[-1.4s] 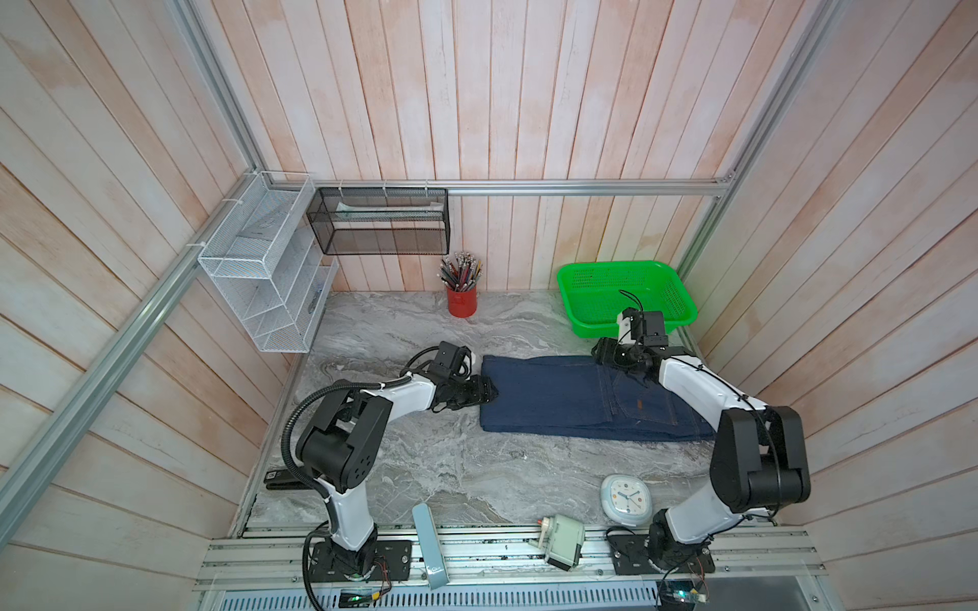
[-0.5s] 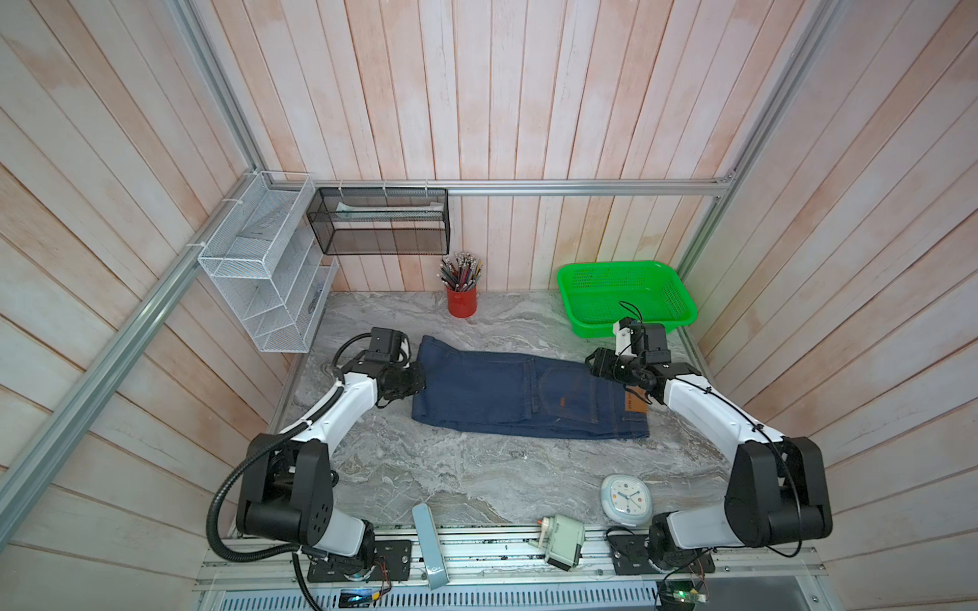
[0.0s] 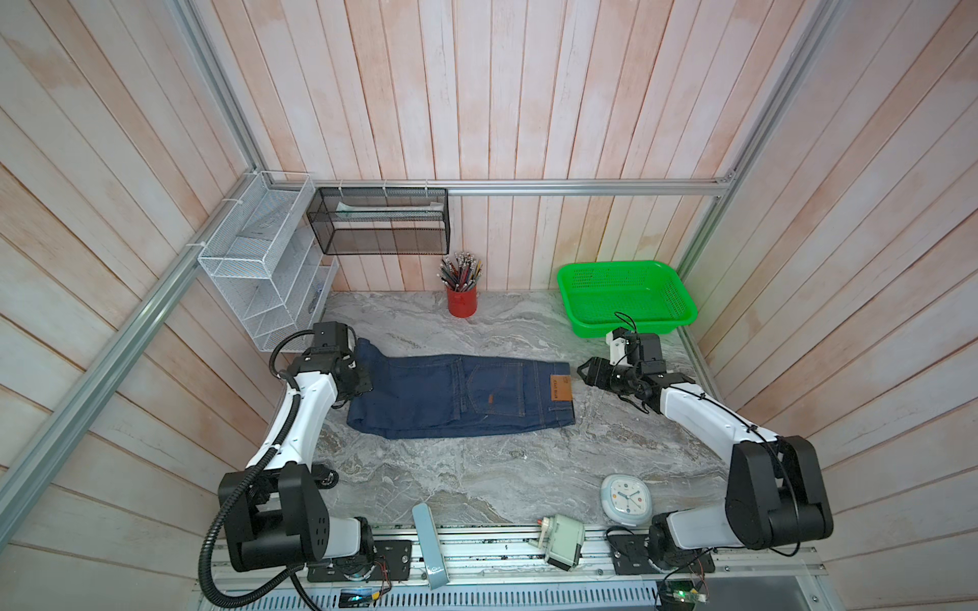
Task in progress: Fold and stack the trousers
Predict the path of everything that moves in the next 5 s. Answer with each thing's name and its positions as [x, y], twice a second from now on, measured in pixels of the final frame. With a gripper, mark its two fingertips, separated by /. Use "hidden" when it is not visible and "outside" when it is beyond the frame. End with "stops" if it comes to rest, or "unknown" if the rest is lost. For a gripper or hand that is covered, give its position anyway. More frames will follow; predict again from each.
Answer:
blue denim trousers: [455, 394] [465, 394] [475, 393] [486, 393] [498, 394] [509, 394] [510, 393] stops
robot's left gripper: [358, 386]/[358, 386] [382, 375]/[383, 375] [411, 369]/[411, 369] [452, 368]/[453, 368] [505, 375]/[506, 375] [549, 380]/[550, 380] [551, 384]/[551, 384] [555, 387]/[555, 387] [562, 388]/[563, 388] [564, 380]/[578, 380] [557, 362]/[571, 362]
robot's right gripper: [579, 370]/[596, 375] [566, 382]/[581, 388] [562, 393]/[574, 399] [560, 395]/[569, 399] [559, 396]/[568, 400] [559, 397]/[567, 400] [559, 397]/[567, 400] [560, 398]/[568, 401] [560, 398]/[568, 402] [563, 396]/[574, 401] [593, 367]/[606, 372]

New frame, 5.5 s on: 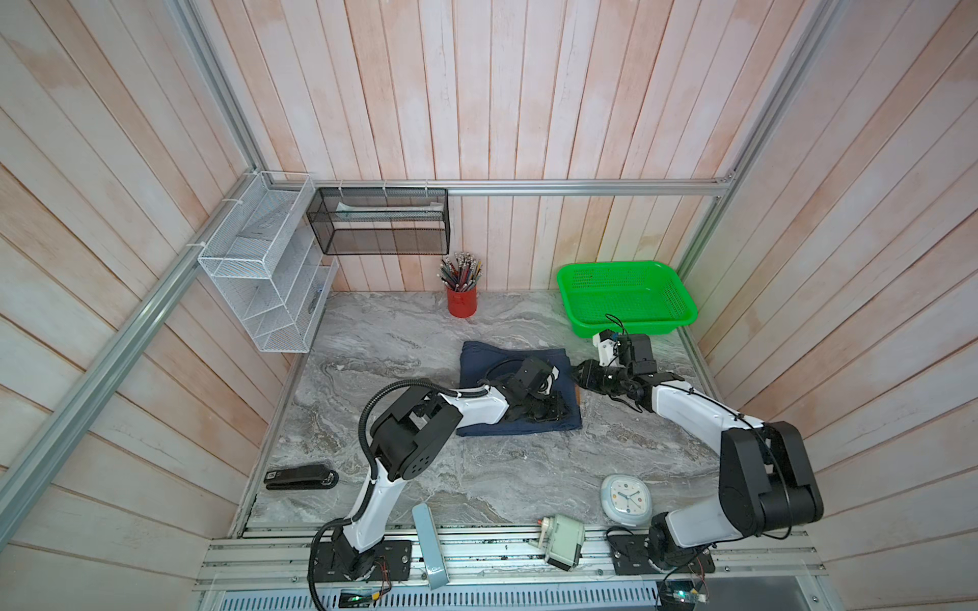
blue denim trousers: [518, 391] [520, 391] [520, 392] [520, 393] [516, 392] [488, 383] [433, 362] [395, 335] [390, 323] stops
robot's left gripper: [565, 415]/[573, 414] [569, 421]/[576, 420] [546, 400]/[563, 398] [500, 395]/[523, 393] [500, 405]/[532, 403] [453, 401]/[484, 395] [387, 387]/[417, 378] [370, 343]/[399, 338] [367, 329]/[397, 329] [364, 357]/[396, 348] [360, 385]/[389, 374]

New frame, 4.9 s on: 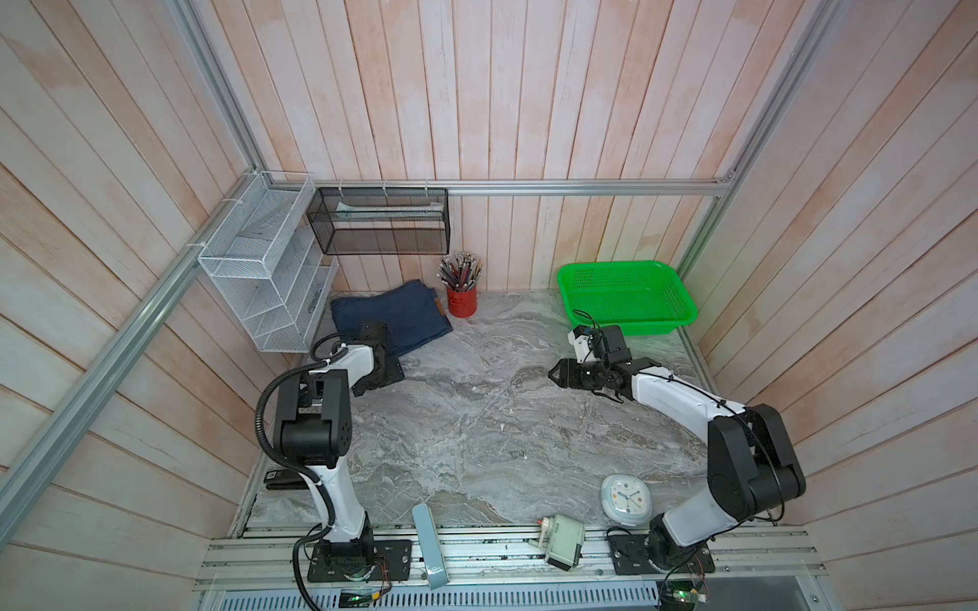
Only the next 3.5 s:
robot's left gripper: [365, 388]/[394, 378] [351, 368]/[379, 357] [380, 348]/[415, 340] [329, 406]/[367, 387] [323, 414]/[361, 394] [332, 397]/[370, 383] [319, 378]/[359, 363] [348, 383]/[384, 374]
robot's right gripper: [549, 375]/[565, 377] [549, 375]/[565, 377] [572, 357]/[592, 353] [642, 364]/[674, 370] [639, 380]/[673, 388] [632, 366]/[669, 373] stops

